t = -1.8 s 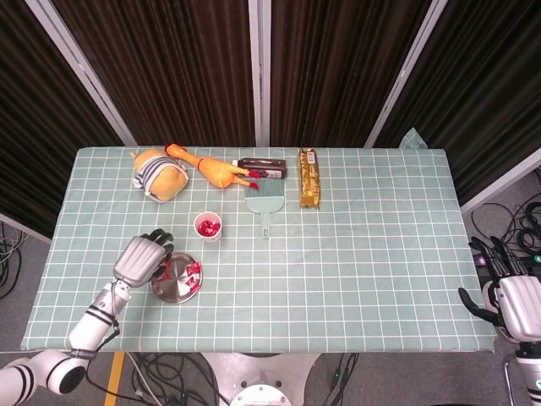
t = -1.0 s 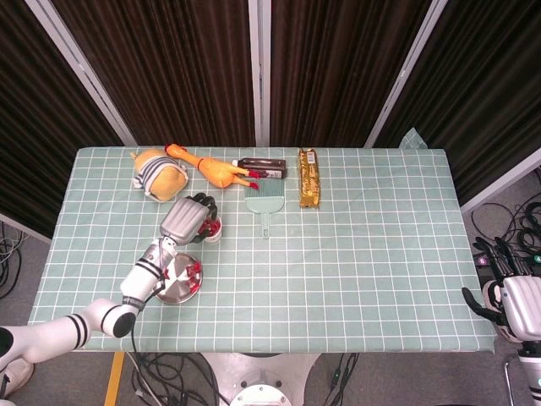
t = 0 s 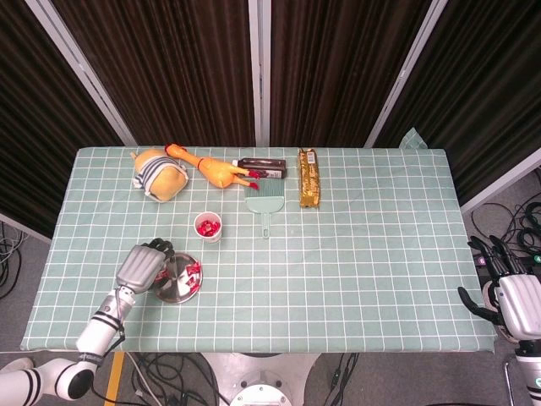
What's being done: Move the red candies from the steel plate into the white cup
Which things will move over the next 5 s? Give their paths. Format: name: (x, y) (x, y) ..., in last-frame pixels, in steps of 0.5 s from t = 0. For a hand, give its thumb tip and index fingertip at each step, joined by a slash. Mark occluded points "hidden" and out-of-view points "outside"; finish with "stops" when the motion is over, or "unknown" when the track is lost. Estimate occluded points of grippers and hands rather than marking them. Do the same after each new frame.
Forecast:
red wrapped candy: (161, 276) (161, 276) (161, 276) (162, 276) (163, 268) (174, 234) (202, 221) (207, 220) stops
left robot hand: (163, 272)/(171, 257) (156, 279)/(162, 266) (156, 280)/(161, 267) (158, 280)/(162, 268) (161, 273)/(164, 261) (173, 240)/(175, 228) (200, 225)/(203, 213) (204, 223)/(211, 206) (186, 229)/(194, 209) (173, 265)/(180, 247) (184, 282)/(196, 263)

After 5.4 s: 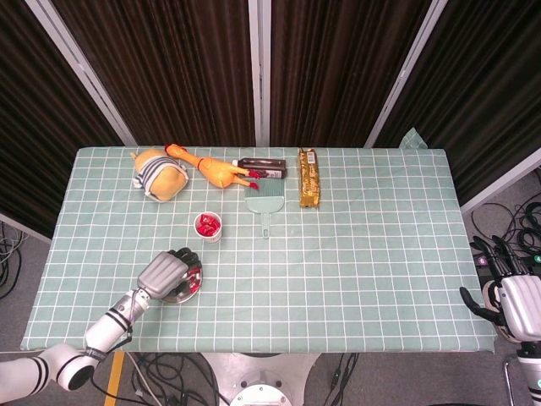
red wrapped candy: (194, 271) (191, 273) (180, 276) (179, 269) (181, 271) (182, 272) (179, 271) (176, 258) (196, 228) (210, 223) (208, 224)
left robot hand: (185, 283)/(197, 265) (183, 283)/(194, 266) (173, 281)/(178, 267) (175, 275)/(184, 253) (177, 277)/(187, 256) (177, 277)/(187, 258) (175, 276)/(183, 259) (172, 263)/(178, 248) (192, 232)/(197, 218) (209, 225)/(218, 208) (161, 220)/(167, 187)

